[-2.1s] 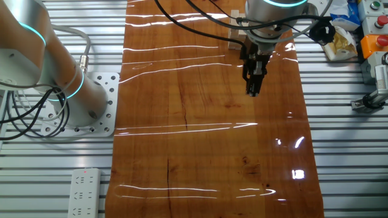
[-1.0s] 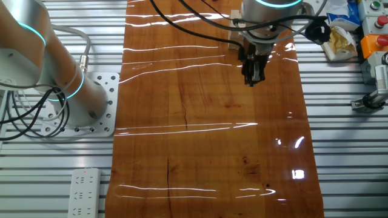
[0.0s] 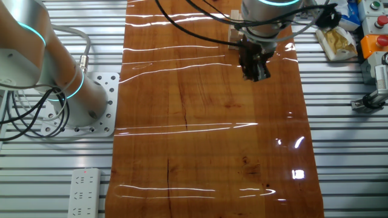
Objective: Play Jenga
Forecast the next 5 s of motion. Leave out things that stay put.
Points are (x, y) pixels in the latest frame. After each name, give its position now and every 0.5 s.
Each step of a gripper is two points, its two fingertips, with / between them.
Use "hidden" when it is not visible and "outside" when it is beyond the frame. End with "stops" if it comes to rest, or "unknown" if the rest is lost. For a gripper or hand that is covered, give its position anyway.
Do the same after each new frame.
gripper: (247, 80)/(247, 80) (247, 70)/(247, 70) (251, 60)/(251, 60) (260, 50)/(260, 50) (262, 47)/(262, 47) (262, 47)/(264, 47) (258, 47)/(268, 47) (250, 45)/(276, 45) (250, 45)/(276, 45) (251, 45)/(275, 45) (253, 47)/(272, 46)

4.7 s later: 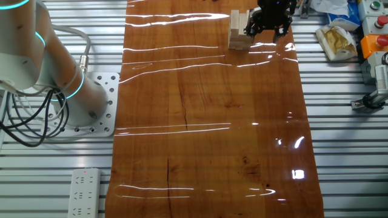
gripper: (252, 45)/(274, 46) (253, 46)/(272, 46) (253, 46)/(272, 46) (253, 46)/(272, 46) (254, 46)/(272, 46) (256, 45)/(269, 45) (250, 41)/(268, 41) (237, 47)/(255, 47) (235, 42)/(253, 42) stops

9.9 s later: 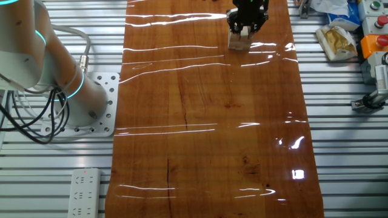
wooden Jenga block: (244, 25) (244, 27) (244, 28) (244, 30) (243, 32) (243, 35) (242, 40) (241, 46) (240, 52) (239, 57) (239, 64)
gripper: (241, 43)/(247, 42) (241, 44)/(248, 44) (241, 46)/(248, 45) (240, 47)/(247, 47) (239, 49)/(246, 49) (239, 53)/(246, 52) (239, 58)/(246, 57) (237, 65)/(244, 64) (236, 68)/(243, 68) (233, 73)/(240, 75) (231, 77)/(236, 81)

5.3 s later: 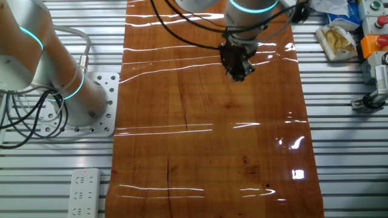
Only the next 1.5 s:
wooden Jenga block: (238, 68) (237, 74) (236, 79) (235, 84)
gripper: (229, 79)/(233, 84) (226, 81)/(227, 87) stops

